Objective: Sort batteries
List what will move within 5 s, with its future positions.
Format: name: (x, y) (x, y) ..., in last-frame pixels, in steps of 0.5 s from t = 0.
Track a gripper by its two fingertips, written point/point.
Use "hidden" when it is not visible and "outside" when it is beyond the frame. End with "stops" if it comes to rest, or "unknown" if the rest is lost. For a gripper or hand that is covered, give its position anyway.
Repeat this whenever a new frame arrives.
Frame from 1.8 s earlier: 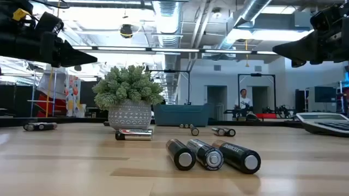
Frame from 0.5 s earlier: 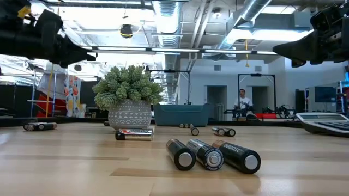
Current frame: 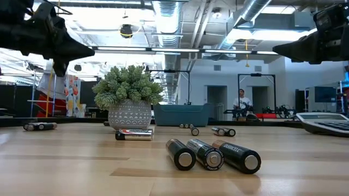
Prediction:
robot's left gripper: (94, 53)/(94, 53) (86, 57)/(85, 52) (82, 66)/(83, 62) (53, 87)/(56, 87) (36, 102)/(43, 103) (36, 109)/(46, 110) (35, 110)/(44, 111) (43, 105)/(47, 106) (52, 102)/(48, 103) (49, 104)/(32, 106) (42, 110)/(23, 113)
robot's right gripper: (274, 52)/(273, 52) (274, 40)/(273, 41) (282, 8)/(281, 10) (282, 8)/(281, 9) (281, 11)/(280, 12) (281, 10)/(280, 12) (281, 11)/(280, 12) (281, 11)/(280, 12) (281, 11)/(280, 12) (280, 12)/(279, 13) (279, 17)/(278, 18)

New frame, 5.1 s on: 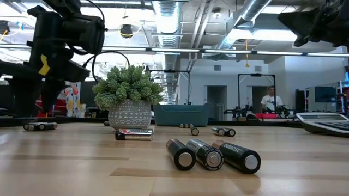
robot's left gripper: (43, 110)/(25, 113) (38, 115)/(18, 120) (39, 117)/(19, 121) (40, 119)/(21, 122) (40, 119)/(21, 123) (39, 123)/(18, 128) (41, 126)/(21, 130) (41, 127)/(22, 130) stops

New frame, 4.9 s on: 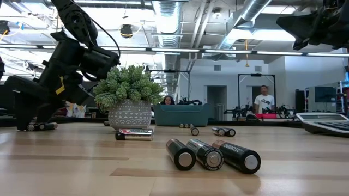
dark AA battery: (33, 126) (33, 126) (33, 126) (32, 124) (32, 116) (47, 101) (65, 84) (83, 68) (120, 59) (148, 70) (164, 82)
robot's left gripper: (39, 128)/(22, 130) (37, 128)/(23, 130) (36, 126)/(23, 127) (30, 123)/(18, 125) (31, 114)/(20, 115) (39, 104)/(29, 103) (58, 88)/(54, 86) (82, 73)/(79, 69) (127, 56)/(127, 53) (152, 73)/(153, 72) (164, 83)/(167, 82)

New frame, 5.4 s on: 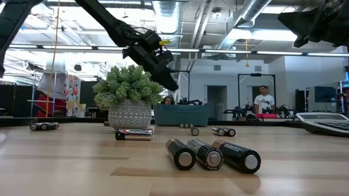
robot's left gripper: (173, 88)/(175, 87) (173, 91)/(177, 89) (168, 81)/(170, 78) (153, 50)/(156, 45) (143, 46)/(148, 44) (148, 51)/(153, 51) (151, 58)/(155, 59) (151, 61)/(156, 62) (140, 70)/(147, 69) (134, 77)/(142, 77) (132, 74)/(141, 75)
robot's right gripper: (278, 17)/(278, 18) (278, 17)/(277, 18) (278, 20)/(277, 21) (275, 26)/(274, 27) (275, 16)/(275, 17) (262, 29)/(263, 29) (232, 49)/(232, 49) (220, 61)/(220, 61) (217, 65)/(217, 66) (215, 78)/(216, 79) (214, 70)/(214, 70)

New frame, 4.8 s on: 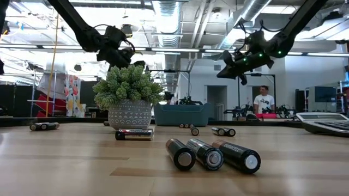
robot's left gripper: (131, 75)/(140, 75) (139, 73)/(147, 72) (148, 56)/(153, 55) (136, 29)/(138, 24) (136, 29)/(138, 24) (137, 32)/(138, 26) stops
robot's right gripper: (215, 74)/(216, 75) (206, 62)/(206, 63) (217, 58)/(217, 58) (231, 40)/(229, 42) (227, 79)/(216, 84) (221, 119)/(213, 118) (218, 128)/(212, 126) (215, 126)/(212, 126) (216, 127)/(212, 126) (214, 136)/(211, 133) (212, 134)/(209, 132)

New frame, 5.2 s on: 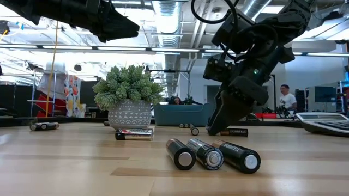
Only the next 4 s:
black and silver battery: (210, 131) (210, 127) (209, 123) (220, 86) (250, 40) (284, 12) hidden hidden hidden
robot's right gripper: (210, 133)/(208, 131) (210, 133)/(208, 131) (209, 128)/(207, 127) (215, 88)/(210, 91) (268, 25)/(250, 38) outside outside outside outside

